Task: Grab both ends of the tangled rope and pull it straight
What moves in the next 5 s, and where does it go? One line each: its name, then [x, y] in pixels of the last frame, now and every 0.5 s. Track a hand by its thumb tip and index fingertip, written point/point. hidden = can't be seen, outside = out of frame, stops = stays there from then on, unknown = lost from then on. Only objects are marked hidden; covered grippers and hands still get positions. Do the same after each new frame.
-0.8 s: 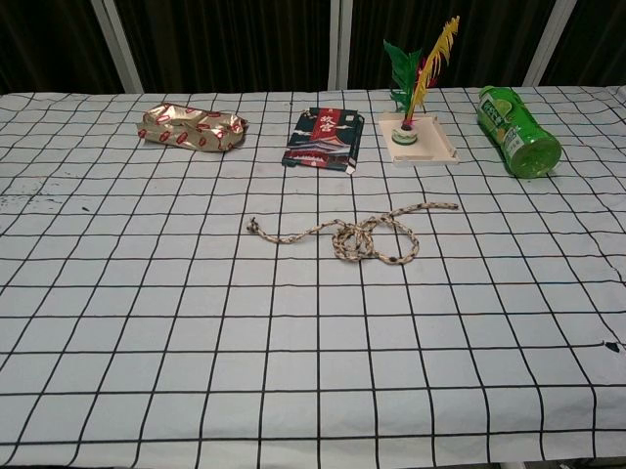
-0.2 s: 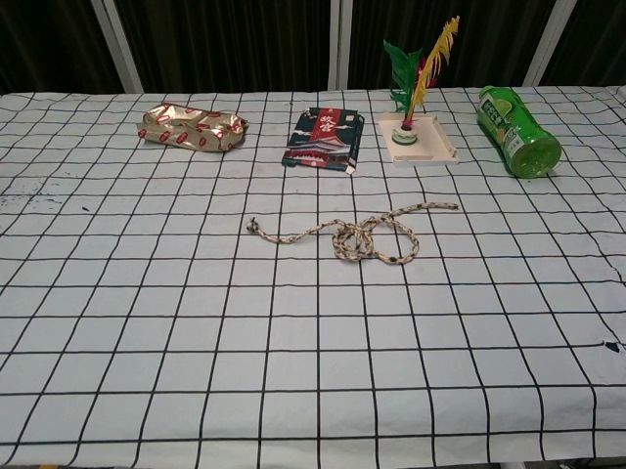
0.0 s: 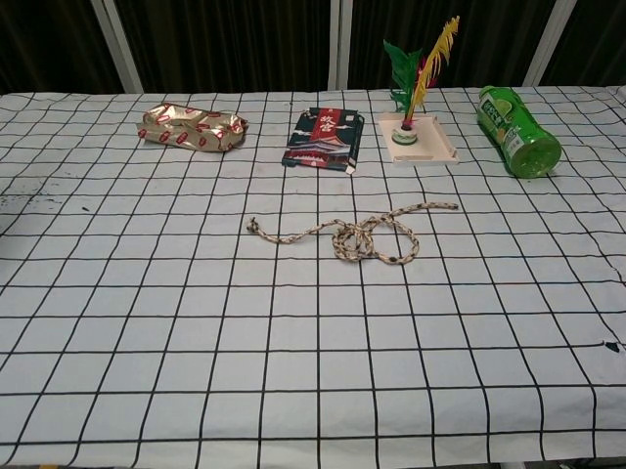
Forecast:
beige braided rope: [358, 234] [358, 234] [358, 234] [358, 234] [358, 234] [358, 234] [358, 234] [353, 232] [343, 228] [337, 227] [336, 227]
left robot hand: outside outside [251, 228]/[265, 209] [267, 240]/[278, 222] [269, 246]/[276, 233] [272, 243]/[276, 235] [274, 241]/[276, 236] [257, 227]/[259, 222] [222, 217]/[224, 212] [204, 217]/[206, 211] [201, 217]/[203, 211]
right robot hand: outside outside outside outside outside outside outside outside [515, 184]/[478, 158] [473, 195]/[445, 175] [426, 209]/[406, 191]

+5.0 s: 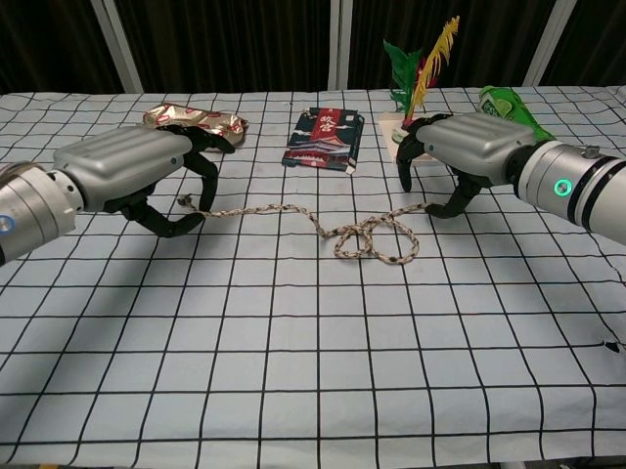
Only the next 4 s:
beige braided rope: [336, 227] [336, 227] [336, 226] [332, 223] [328, 202] [324, 198] [322, 204] [320, 220] [318, 237]
left robot hand: [202, 217]/[203, 211] [200, 218]/[202, 213] [201, 219]/[203, 213] [194, 211]/[196, 206] [123, 178]/[125, 172] [51, 176]/[53, 170] [31, 199]/[33, 193] [31, 219]/[33, 213] [36, 231]/[50, 216]
right robot hand: [427, 209]/[407, 191] [413, 210]/[401, 198] [410, 209]/[402, 203] [414, 198]/[408, 195] [501, 148]/[495, 144] [600, 137]/[593, 133] [621, 169]/[615, 164] [607, 207]/[600, 202] [593, 235]/[575, 210]

